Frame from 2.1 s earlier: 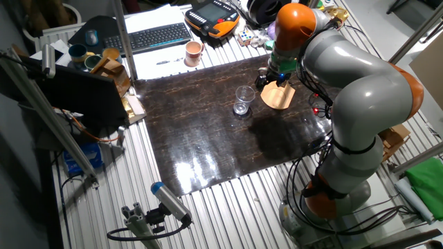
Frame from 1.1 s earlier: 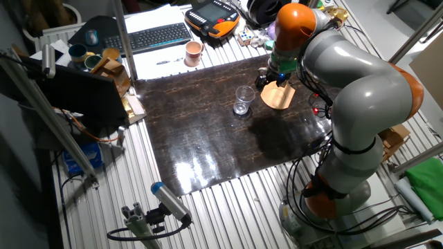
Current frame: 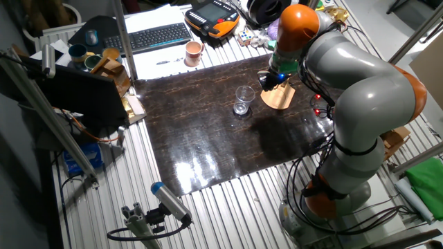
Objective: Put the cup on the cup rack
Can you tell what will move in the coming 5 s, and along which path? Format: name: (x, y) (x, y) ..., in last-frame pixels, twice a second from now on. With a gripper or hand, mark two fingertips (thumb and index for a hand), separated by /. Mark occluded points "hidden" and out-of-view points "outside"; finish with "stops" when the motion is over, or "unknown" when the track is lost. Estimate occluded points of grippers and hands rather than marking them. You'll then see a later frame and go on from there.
robot gripper: (266, 91)/(270, 90) (262, 91)/(266, 91) (254, 89)/(258, 89) (251, 88)/(255, 88) (248, 87)/(252, 87) (246, 86)/(249, 86) (244, 87)/(248, 87) (244, 88)/(247, 88) stops

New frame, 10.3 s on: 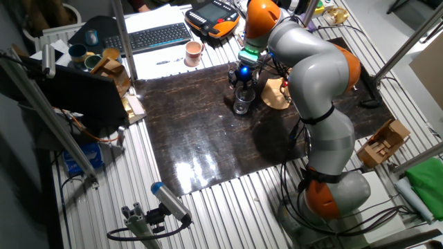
clear plastic cup: (244, 100) (244, 100) (244, 100) (245, 97) (246, 94) (249, 91) (254, 87) (257, 84) (259, 82) (261, 80) (263, 81)
robot gripper: (234, 91)/(244, 95) (235, 91)/(243, 95) (238, 92)/(241, 94) (239, 90)/(242, 92) (239, 88)/(242, 90) (242, 85)/(245, 87) (247, 81)/(250, 82) (251, 77)/(254, 79) (255, 75)/(257, 77) (258, 73)/(260, 75) (260, 73)/(263, 75)

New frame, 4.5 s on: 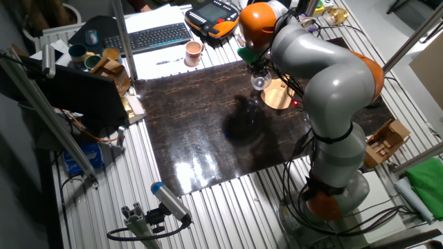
clear plastic cup: (261, 80) (263, 81) (265, 82) (266, 83) (268, 84) (269, 86) (269, 87) stops
robot gripper: (258, 73)/(260, 75) (260, 73)/(263, 75) (263, 74)/(265, 76) (265, 74)/(267, 76) (266, 76)/(268, 78) (268, 78)/(270, 80) (268, 80)/(270, 82) (269, 82)/(271, 84) stops

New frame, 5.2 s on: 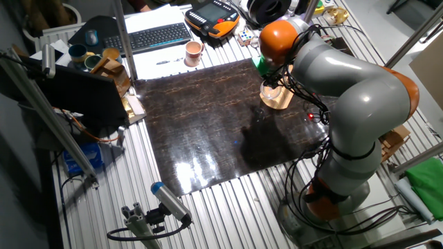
robot gripper: (271, 83)/(273, 85) (271, 84)/(274, 86) (272, 84)/(274, 86) (271, 83)/(275, 87) (269, 79)/(275, 85) (264, 77)/(272, 84) (257, 80)/(267, 86) (252, 86)/(263, 90) (251, 88)/(263, 91) (249, 90)/(261, 93) (248, 92)/(261, 95)
human hand: (152, 12)/(150, 17) (152, 12)/(150, 17) (152, 12)/(150, 17) (152, 12)/(150, 17) (152, 12)/(150, 17) (152, 12)/(150, 17) (152, 12)/(150, 17) (155, 10)/(153, 15) outside (164, 16)/(163, 22) (167, 22)/(166, 28)

